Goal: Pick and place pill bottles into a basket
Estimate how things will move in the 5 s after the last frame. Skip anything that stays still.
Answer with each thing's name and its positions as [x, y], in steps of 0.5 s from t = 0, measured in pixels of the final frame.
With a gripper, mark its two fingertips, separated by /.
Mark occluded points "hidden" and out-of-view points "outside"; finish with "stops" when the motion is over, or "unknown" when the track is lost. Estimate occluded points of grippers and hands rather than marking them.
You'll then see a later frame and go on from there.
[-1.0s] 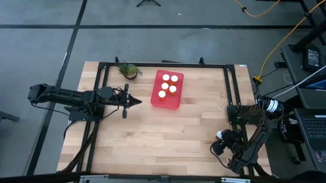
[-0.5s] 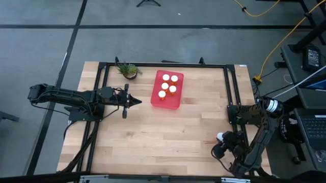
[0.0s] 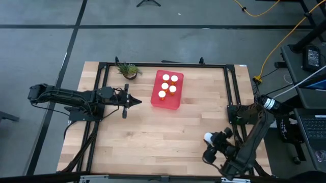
orange pill bottle with white cap: [208, 139] [188, 130] [172, 123] hidden hidden [171, 97] stops
robot's right gripper: [205, 139]/[211, 134] [186, 137]/[189, 129] [171, 124]/[172, 115] [171, 107]/[172, 100] [169, 99]/[170, 92] [170, 99]/[172, 93] [170, 98]/[172, 92] [170, 100]/[172, 94] stops

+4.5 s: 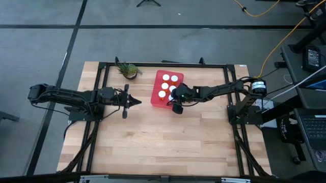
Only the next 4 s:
robot's left gripper: [142, 102]/[142, 102] [142, 102]/[142, 102] [142, 102]/[142, 102] [142, 102]/[142, 102] [142, 102]/[142, 102] [142, 102]/[142, 102] [142, 102]/[142, 102] [139, 99]/[139, 99] [130, 96]/[130, 96]
robot's right gripper: [170, 102]/[172, 96] [171, 101]/[173, 95] [170, 100]/[172, 94] [170, 100]/[172, 94] [170, 100]/[172, 94] [170, 101]/[172, 93] [170, 99]/[172, 91] [174, 96]/[176, 88] [188, 95]/[188, 95]

